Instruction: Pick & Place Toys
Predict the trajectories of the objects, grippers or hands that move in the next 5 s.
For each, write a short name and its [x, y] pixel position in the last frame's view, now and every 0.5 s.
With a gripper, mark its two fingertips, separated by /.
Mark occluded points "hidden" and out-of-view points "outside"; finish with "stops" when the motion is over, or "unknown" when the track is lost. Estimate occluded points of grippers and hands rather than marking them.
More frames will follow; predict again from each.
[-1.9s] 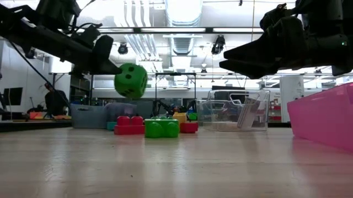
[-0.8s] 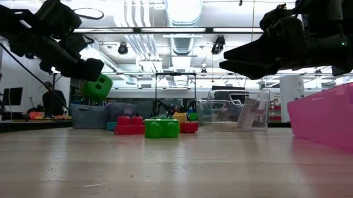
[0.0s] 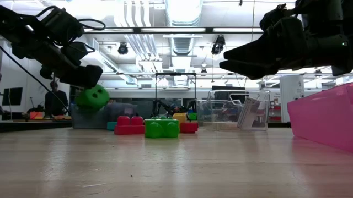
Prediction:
green foam die: [93, 99] [92, 114] stops
green building block: [162, 128] [162, 128] [162, 128] [162, 128] [162, 128] [162, 128] [164, 126] [176, 112] [200, 84] [224, 55] [277, 53]
robot's left gripper: [88, 86]/[92, 86] [89, 78]/[99, 81] [127, 52]/[126, 47] [122, 57]/[117, 51] [112, 68]/[107, 63] [111, 74]/[106, 70] stops
robot's right gripper: [223, 56]/[219, 66] [223, 56]/[219, 66] [217, 56]/[214, 65] [186, 69]/[185, 73] [169, 88]/[169, 90] [161, 125]/[160, 122] [164, 123]/[164, 122] [164, 94]/[163, 95] [138, 8]/[137, 11] [205, 26]/[203, 29] [277, 40]/[275, 44]

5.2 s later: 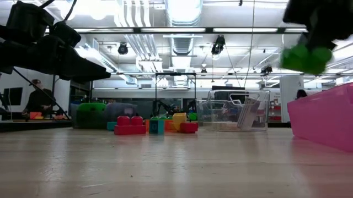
orange curved block: [162, 126] [162, 126] [162, 126] [162, 126] [162, 126] [162, 126] [162, 126] [162, 125] [162, 124] [162, 122] [162, 111]
robot's left gripper: [110, 76]/[106, 72] [110, 77]/[106, 72] [110, 76]/[106, 72] [111, 75]/[107, 69] [119, 78]/[117, 72] [142, 85]/[144, 87] [158, 95]/[162, 100] [158, 114]/[162, 120] [154, 120]/[156, 124] [156, 120]/[157, 121] [151, 111]/[151, 111]
robot's right gripper: [303, 56]/[301, 59] [334, 102]/[332, 104] [344, 109]/[338, 113] [258, 12]/[253, 21] [234, 25]/[232, 31] [235, 39]/[233, 44] [241, 44]/[235, 56] [242, 49]/[236, 58] stops

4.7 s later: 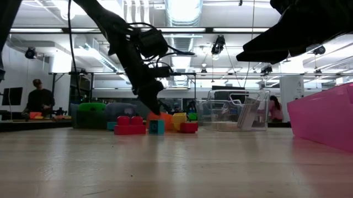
orange curved block: [162, 122] [163, 104] [166, 92] [169, 95] [172, 97] [173, 96] [174, 96] [176, 98] [174, 96] [175, 76] [212, 56]
robot's left gripper: [156, 118]/[156, 118] [153, 100]/[153, 100] [159, 85]/[159, 85] [161, 86]/[161, 86] [164, 90]/[164, 90] [166, 89]/[166, 89] [166, 89]/[166, 89] [166, 87]/[165, 87] [170, 63]/[167, 60] [130, 42]/[123, 34] [123, 45]/[115, 37]
robot's right gripper: [243, 50]/[237, 59] [242, 58]/[236, 65] [218, 68]/[218, 72] [197, 65]/[201, 62] [192, 78]/[194, 76] [184, 94]/[186, 90] [178, 98]/[179, 96] [182, 99]/[182, 97] [181, 101]/[182, 100] [172, 73]/[171, 76] [213, 60]/[209, 66]

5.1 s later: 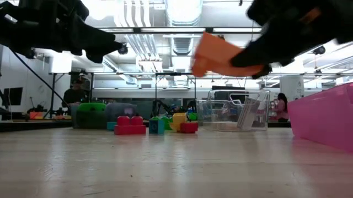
orange curved block: [225, 57] [305, 43] [346, 94] hidden hidden hidden hidden hidden hidden hidden hidden
robot's left gripper: [123, 46]/[116, 39] [123, 48]/[116, 41] [123, 49]/[116, 42] [123, 49]/[116, 41] [123, 49]/[116, 42] [123, 51]/[117, 43] [123, 60]/[119, 52] [120, 70]/[118, 62] [128, 96]/[129, 93] [134, 115]/[137, 117] [128, 129]/[129, 132]
robot's right gripper: [229, 64]/[225, 69] [313, 45]/[305, 53] outside outside outside outside/[261, 13] outside/[207, 3] [218, 27]/[209, 42] [234, 34]/[223, 48] [237, 36]/[224, 51] [237, 36]/[224, 51]

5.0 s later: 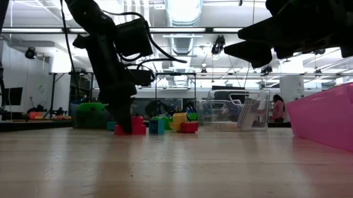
red two-stud block: [130, 126] [131, 126] [156, 87] [167, 71] [168, 71] [167, 71] [166, 72] [165, 74] [207, 66] [259, 55] [311, 44]
robot's left gripper: [128, 129]/[129, 132] [127, 129]/[128, 131] [153, 91]/[154, 90] [170, 75]/[169, 72] [169, 78]/[168, 75] [169, 78]/[167, 75] [166, 82]/[164, 79] [167, 64]/[160, 56] [136, 28]/[126, 13] [129, 42]/[118, 28] [129, 46]/[118, 33]
robot's right gripper: [237, 36]/[224, 51] [236, 36]/[224, 51] [230, 32]/[222, 47] [198, 54]/[198, 66] [176, 58]/[180, 69] [164, 69]/[169, 76] [168, 71]/[170, 74] [169, 75]/[170, 77] [168, 51]/[167, 56] [224, 57]/[220, 62] [315, 41]/[309, 47]

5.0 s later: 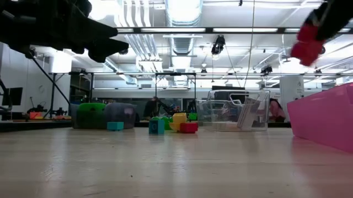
red two-stud block: [311, 44] [350, 91] hidden hidden hidden hidden hidden hidden hidden hidden hidden
robot's left gripper: [129, 46]/[118, 33] [129, 46]/[118, 33] [129, 46]/[118, 33] [129, 46]/[118, 34] [129, 46]/[118, 34] [130, 54]/[121, 41] [157, 73]/[160, 66] [176, 101]/[183, 103] [176, 105]/[179, 110] [178, 108]/[178, 112] [183, 115]/[184, 121]
robot's right gripper: [315, 41]/[309, 47] outside outside [293, 49]/[285, 56] outside [267, 12]/[263, 17] [271, 27]/[266, 33] [269, 49]/[261, 58] [257, 55]/[252, 62] stops

